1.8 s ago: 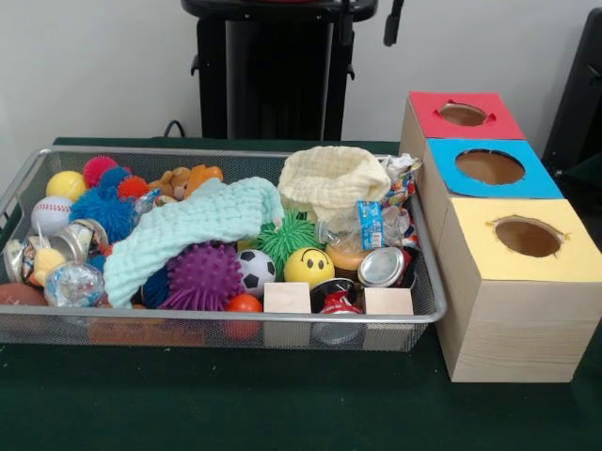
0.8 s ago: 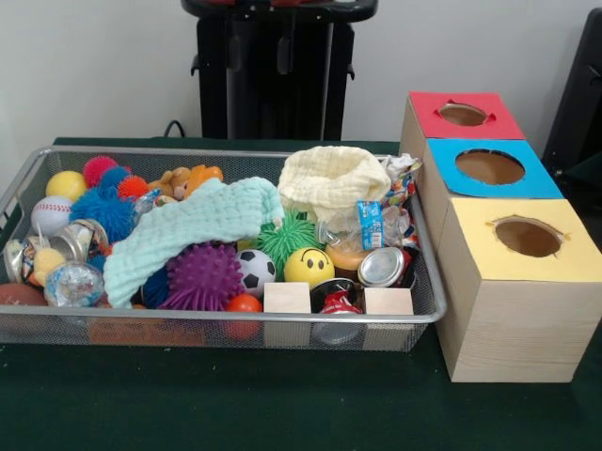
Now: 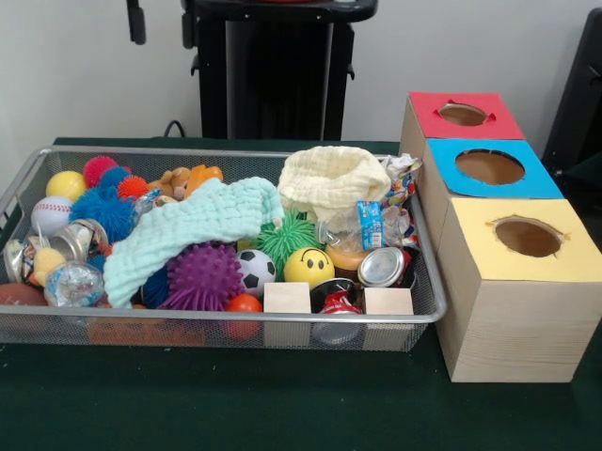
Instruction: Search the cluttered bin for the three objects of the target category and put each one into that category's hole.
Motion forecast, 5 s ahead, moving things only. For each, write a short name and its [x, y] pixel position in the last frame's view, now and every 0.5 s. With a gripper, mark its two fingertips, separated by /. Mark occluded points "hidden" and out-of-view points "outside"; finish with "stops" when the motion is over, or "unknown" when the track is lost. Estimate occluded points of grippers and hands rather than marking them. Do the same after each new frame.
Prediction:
brown plush monkey: [173, 184] [173, 184] [173, 184] [173, 184] [173, 184] [173, 184] [174, 184] [182, 188] [188, 190] [191, 188] [195, 179]
orange plush toy: [203, 184] [203, 184] [203, 184] [203, 184] [203, 184] [203, 184] [203, 184] [211, 184] [219, 185] [224, 186] [228, 186]
gripper: [177, 46]/[139, 43] [169, 72]/[132, 70] [184, 113]/[150, 113] [199, 139]/[167, 141] [206, 161]/[176, 165] [174, 169]/[144, 172] [155, 173]/[123, 175] [170, 181]/[140, 184] [178, 189]/[149, 192] [182, 183]/[153, 186] [214, 155]/[185, 158]

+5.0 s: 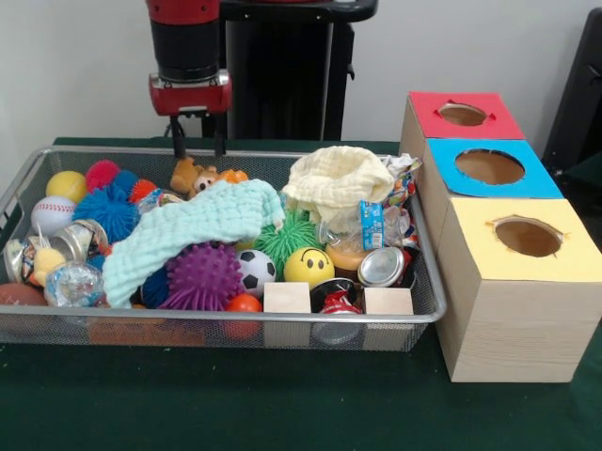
brown plush monkey: [195, 179] [189, 181] [185, 182] [185, 182] [185, 182] [185, 183] [183, 185] [177, 187] stops
orange plush toy: [228, 186] [226, 186] [226, 186] [226, 186] [226, 186] [225, 186] [217, 187] [206, 188] [202, 188] [201, 182] [207, 186]
gripper: [214, 155]/[185, 158] [248, 152]/[219, 156] [261, 156]/[233, 161] [259, 156]/[231, 161] [240, 155]/[210, 159] [233, 170]/[204, 175] [227, 185]/[198, 189] [215, 184]/[186, 189] [209, 184]/[179, 188] [196, 173]/[166, 177] [155, 142]/[125, 143]

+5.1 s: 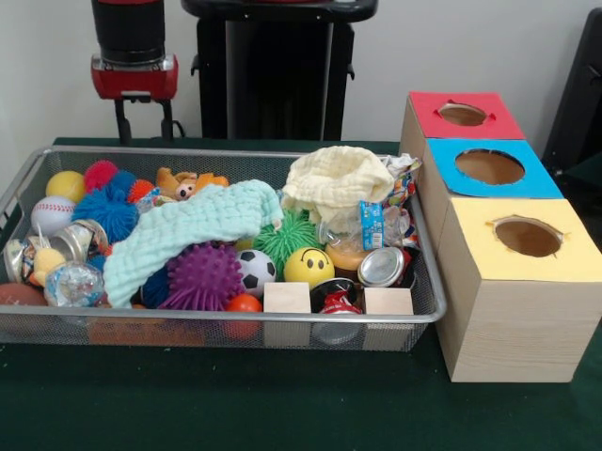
brown plush monkey: [178, 184] [178, 184] [180, 188] [179, 191] [175, 189] [175, 189] [175, 194] [176, 198] stops
gripper: [162, 146]/[132, 147] [203, 167]/[174, 171] [222, 179]/[194, 184] [221, 181]/[193, 186] [207, 179]/[179, 183] [192, 180]/[163, 183] [185, 190]/[156, 194] [188, 196]/[160, 200] [181, 203]/[172, 204] [175, 203]/[175, 203] [173, 193]/[173, 193]

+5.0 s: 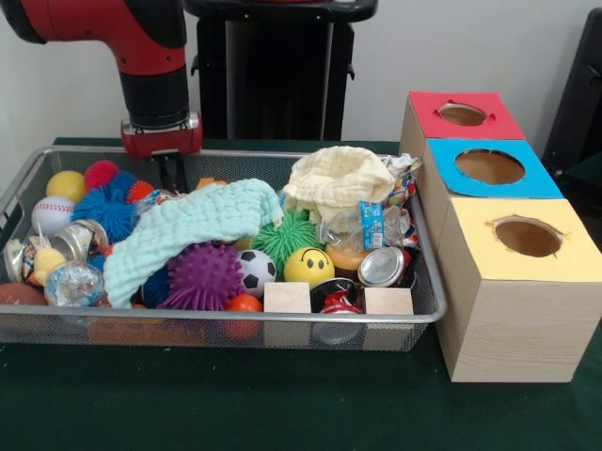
brown plush monkey: [176, 199] [179, 188] [179, 187] [179, 187] [180, 187] [179, 188] [178, 188] [177, 189] [178, 187] [172, 188] [167, 186]
gripper: [174, 199]/[174, 199] [167, 174]/[167, 174] [168, 171]/[168, 171] [187, 171]/[155, 175] [200, 183]/[170, 189] [213, 191]/[185, 198] [196, 189]/[166, 195] [175, 192]/[144, 197] [195, 203]/[167, 209] [181, 201]/[152, 205] [173, 196]/[144, 200]

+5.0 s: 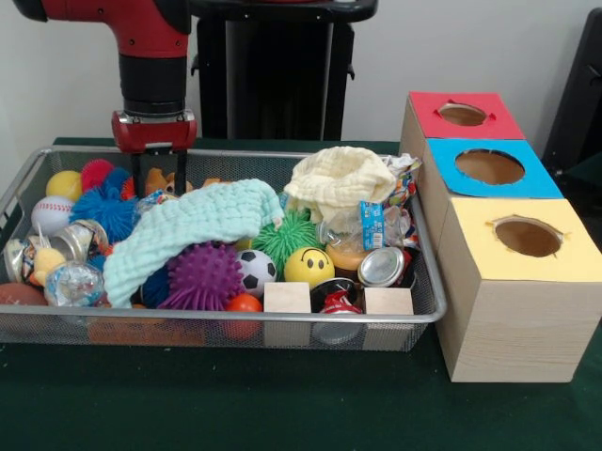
brown plush monkey: [167, 186] [171, 186] [170, 186] [174, 187] [188, 168] [208, 139] [235, 138] [271, 111] [319, 67] [373, 38] [416, 24]
gripper: [173, 196]/[144, 200] [184, 197]/[155, 201] [188, 196]/[161, 199] [181, 196]/[181, 196] [190, 176]/[190, 176] [209, 124]/[209, 124] [235, 129]/[235, 129] [269, 108]/[269, 108] [318, 57]/[318, 57] [381, 22]/[381, 22] [428, 8]/[428, 8]

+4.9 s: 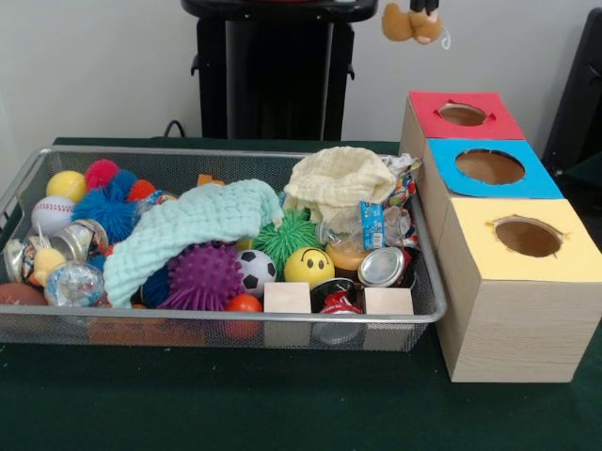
brown plush monkey: [412, 24] [427, 23] [433, 41] [437, 52] [444, 55] [452, 70] [456, 91] [457, 98] [458, 97] [457, 98] [454, 101]
gripper: [422, 9]/[422, 9] [439, 7]/[439, 7] [439, 32]/[439, 32] [443, 46]/[443, 46] [449, 44]/[449, 44] [459, 59]/[459, 59] [464, 86]/[464, 86] [462, 92]/[462, 92] [463, 92]/[463, 92] [476, 95]/[447, 95] [471, 95]/[442, 94]

